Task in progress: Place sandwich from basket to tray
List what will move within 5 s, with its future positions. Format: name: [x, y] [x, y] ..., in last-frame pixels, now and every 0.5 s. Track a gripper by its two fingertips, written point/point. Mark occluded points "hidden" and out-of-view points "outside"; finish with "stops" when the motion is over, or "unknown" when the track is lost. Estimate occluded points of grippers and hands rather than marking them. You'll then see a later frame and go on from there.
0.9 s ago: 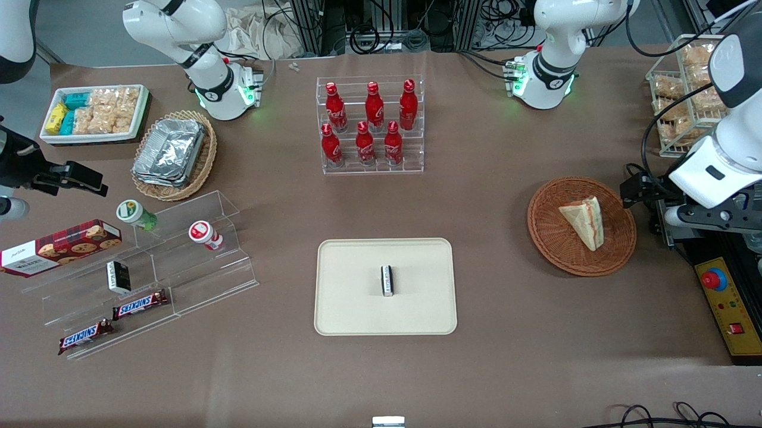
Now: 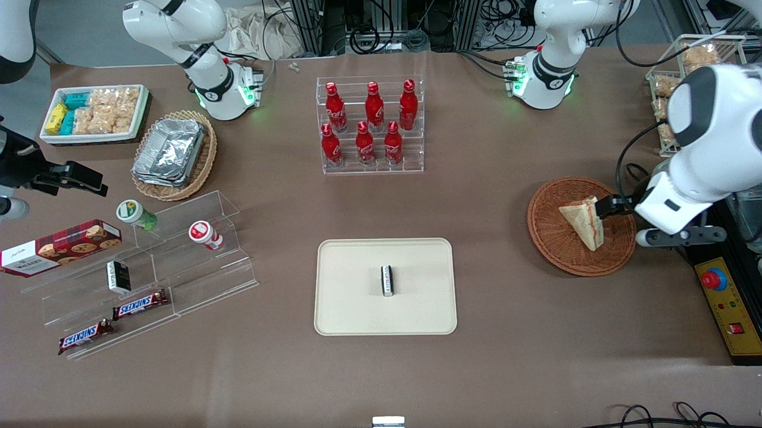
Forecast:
wrapped triangular sandwich: [585, 222] [585, 222] [585, 222] [585, 222] [584, 223] [584, 224] [572, 228] [536, 239] [500, 250] [466, 262] [436, 278]
gripper: [601, 216]/[644, 213] [575, 218]/[608, 205] [574, 217]/[604, 203] [575, 222]/[601, 205] [574, 224]/[599, 207] [573, 227]/[591, 212] [581, 224]/[588, 218] [628, 213]/[635, 209] [551, 220]/[559, 219] [454, 260]/[461, 261] [435, 270]/[441, 270]

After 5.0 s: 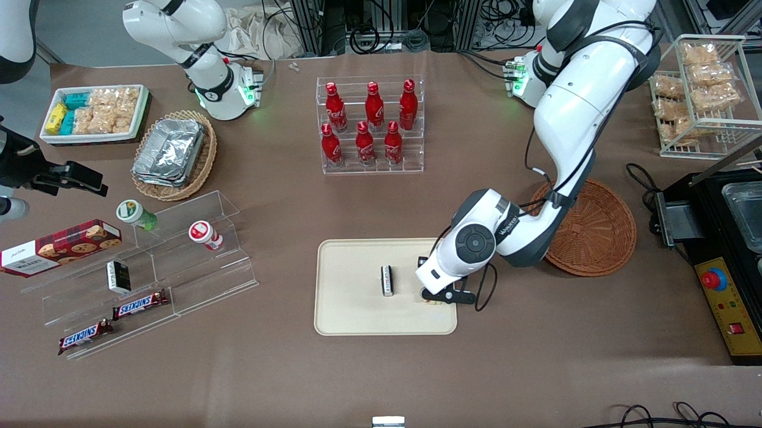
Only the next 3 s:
gripper: [434, 270]/[441, 270] [437, 272]/[444, 272] [434, 274]/[455, 272] [430, 281]/[464, 278] [500, 249]/[542, 240] [584, 210]/[627, 199] [642, 206]/[687, 196]

